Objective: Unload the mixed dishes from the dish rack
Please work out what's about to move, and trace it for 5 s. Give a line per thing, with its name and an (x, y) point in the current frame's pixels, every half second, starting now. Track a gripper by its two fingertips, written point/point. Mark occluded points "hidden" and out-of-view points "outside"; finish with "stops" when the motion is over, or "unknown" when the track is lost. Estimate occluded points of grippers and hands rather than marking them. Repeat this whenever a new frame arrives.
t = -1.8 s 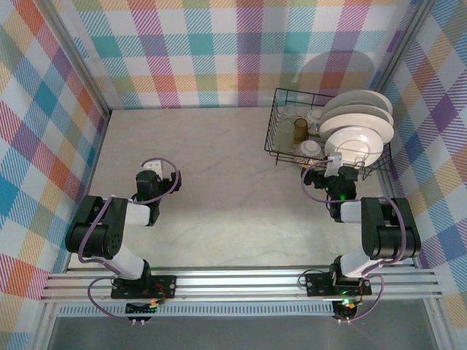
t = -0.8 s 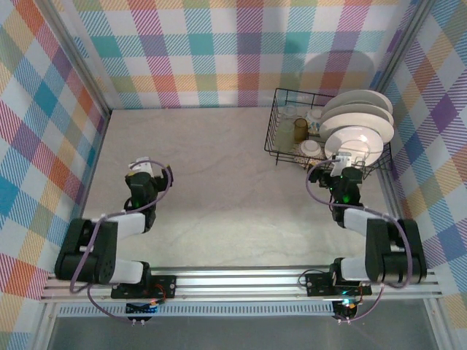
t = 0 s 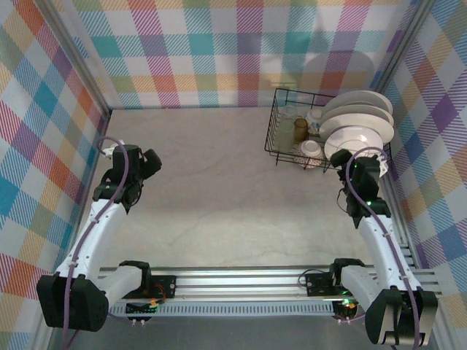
black wire dish rack: (328, 133) (328, 133) (328, 133) (328, 133) (328, 133) (328, 133) (324, 134) (312, 138) (281, 149) (249, 162) (244, 168)
plate with pink, blue and brown rim: (357, 107) (357, 107) (357, 107) (357, 107) (357, 107) (357, 107) (351, 108) (336, 110) (293, 117) (246, 129) (232, 135)
green and white striped plate: (356, 119) (356, 119) (356, 119) (356, 119) (356, 119) (356, 119) (351, 120) (338, 121) (299, 125) (252, 132) (240, 136)
robot's left gripper: (125, 172)/(149, 157) (134, 187)/(159, 173) (146, 184)/(170, 172) (186, 173)/(198, 172) (189, 174)/(201, 174) (188, 175)/(201, 175) (187, 176)/(200, 176) (185, 176)/(199, 175) (181, 176)/(197, 175) stops
robot's right gripper: (340, 155)/(354, 176) (329, 160)/(335, 178) (321, 156)/(325, 171) (317, 155)/(320, 167) (315, 156)/(316, 163) (314, 158)/(314, 161) (313, 158)/(314, 161) (308, 165)/(309, 167) (294, 176)/(295, 178) (284, 182)/(285, 182) (291, 174)/(291, 175)

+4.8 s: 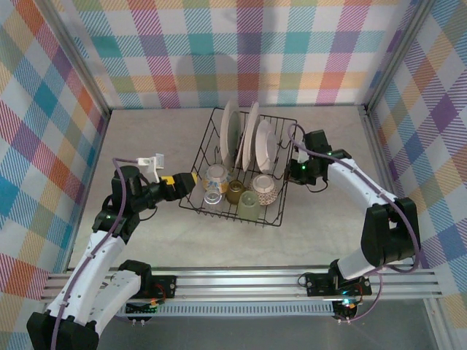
black wire dish rack: (241, 168) (249, 168) (257, 168) (259, 168) (259, 168) (259, 168) (257, 168) (248, 167) (238, 167) (233, 166) (233, 166)
plate with pink, blue and brown rim: (230, 136) (235, 135) (240, 135) (242, 135) (242, 135) (242, 135) (239, 135) (229, 135) (219, 135) (212, 135) (212, 135)
green and white striped plate: (236, 136) (246, 136) (256, 135) (258, 135) (258, 135) (258, 135) (256, 135) (245, 135) (235, 135) (229, 135) (229, 135)
robot's left gripper: (179, 179)/(196, 176) (180, 179)/(197, 177) (184, 183)/(203, 182) (190, 175)/(210, 174) (195, 173)/(215, 172) (195, 173)/(216, 173) (197, 174)/(217, 174) (202, 167)/(221, 166) (199, 151)/(218, 149) (207, 146)/(219, 144) (214, 144)/(214, 144)
robot's right gripper: (286, 177)/(287, 178) (302, 172)/(302, 172) (305, 171)/(306, 171) (300, 161)/(302, 161) (290, 164)/(290, 164) (301, 158)/(311, 161) (302, 166)/(303, 166) (286, 162)/(287, 162) (273, 161)/(278, 162) (270, 152)/(291, 153) (279, 153)/(304, 154)

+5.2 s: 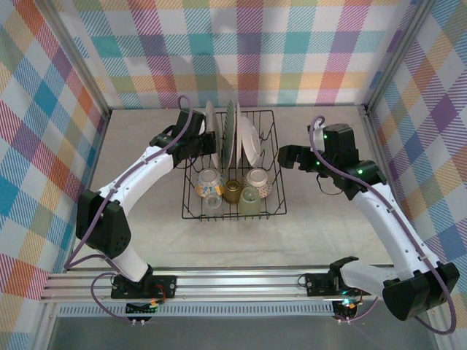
plate with pink, blue and brown rim: (212, 135) (208, 123) (203, 103) (235, 109) (250, 112) (258, 113) (261, 115) (261, 117) (272, 114) (302, 112) (329, 116)
robot's left gripper: (213, 144)/(213, 144) (207, 134)/(207, 134) (191, 125)/(191, 125) (216, 141)/(216, 141) (232, 142)/(232, 142) (241, 145)/(241, 145) (241, 147)/(241, 147) (242, 149)/(242, 149) (236, 139)/(248, 161) (195, 125)/(227, 150) (185, 153)/(213, 168)
robot's right gripper: (282, 153)/(306, 155) (281, 154)/(305, 156) (284, 141)/(308, 145) (285, 128)/(307, 137) (283, 119)/(300, 132) (283, 121)/(294, 132) (287, 124)/(293, 129) (288, 129)/(289, 129) (293, 133)/(294, 133) (338, 110)/(338, 111) (344, 129)/(344, 129)

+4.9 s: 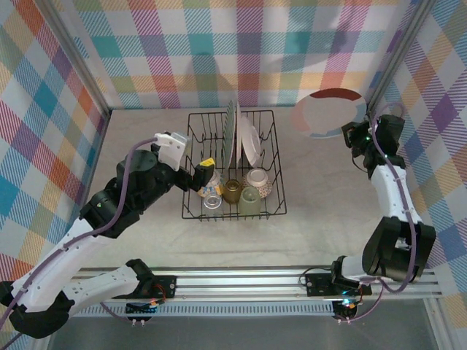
plate with pink, blue and brown rim: (329, 113) (330, 123) (326, 130) (322, 131) (322, 132) (320, 135) stops
robot's left gripper: (181, 143)/(210, 159) (188, 164)/(211, 172) (191, 166)/(211, 173) (191, 166)/(211, 173) (191, 167)/(211, 173) (190, 167)/(209, 174) (190, 167)/(209, 174) (189, 167)/(209, 173) (190, 166)/(210, 168) (213, 160)/(233, 163) (220, 156)/(236, 161)
robot's right gripper: (344, 127)/(344, 128) (343, 136)/(343, 137) (339, 142)/(339, 142) (337, 142)/(337, 143) (336, 142)/(337, 144) (335, 145)/(338, 154) (335, 144)/(340, 163) (347, 127)/(354, 149) (333, 124)/(346, 143) (318, 146)/(332, 160) (311, 157)/(323, 169)

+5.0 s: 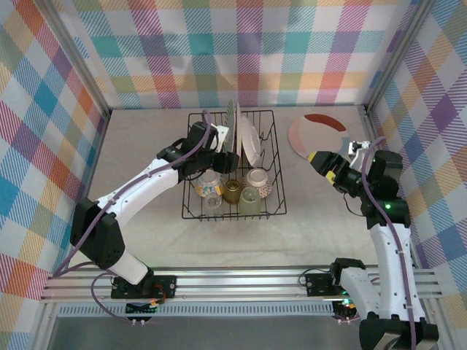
green and white striped plate: (229, 135) (229, 135) (229, 135) (228, 135) (225, 133) (224, 133) (222, 125) (220, 118) (219, 113) (219, 117) (219, 121)
robot's left gripper: (220, 156)/(236, 161) (226, 152)/(237, 156) (224, 149)/(233, 153) (226, 148)/(232, 149) (224, 144)/(225, 145) (223, 143)/(223, 143) (217, 131)/(218, 131) (203, 126)/(203, 126) (209, 146)/(209, 146) (215, 163)/(215, 163) (207, 153)/(208, 154)
robot's right gripper: (310, 157)/(323, 169) (307, 162)/(317, 171) (306, 163)/(315, 172) (305, 165)/(314, 174) (305, 167)/(314, 175) (304, 169)/(313, 176) (306, 172)/(316, 180) (308, 176)/(318, 183) (309, 168)/(316, 179) (310, 155)/(316, 167) (282, 141)/(292, 154)

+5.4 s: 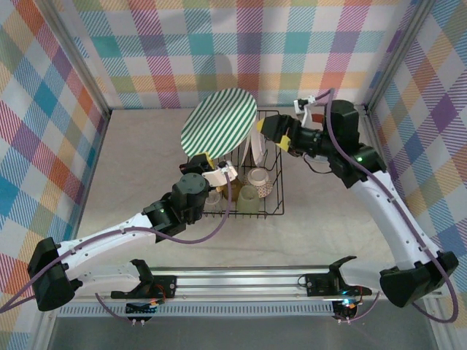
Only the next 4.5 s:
green and white striped plate: (219, 125) (223, 127) (227, 129) (230, 131) (230, 132) (230, 133) (233, 136) (253, 132) (291, 114) (328, 98)
robot's left gripper: (206, 153)/(206, 154) (210, 157)/(211, 157) (214, 159)/(215, 160) (215, 160)/(215, 161) (215, 162)/(215, 162) (216, 163)/(216, 163) (216, 158)/(222, 171) (200, 152)/(220, 174) (193, 144)/(223, 170) (189, 157)/(217, 174)
robot's right gripper: (257, 127)/(270, 137) (234, 134)/(249, 142) (246, 133)/(260, 140) (251, 134)/(262, 140) (255, 138)/(262, 142) (257, 142)/(261, 144) (262, 145)/(263, 145) (280, 142)/(281, 143) (319, 121)/(319, 122) (349, 116)/(349, 116)

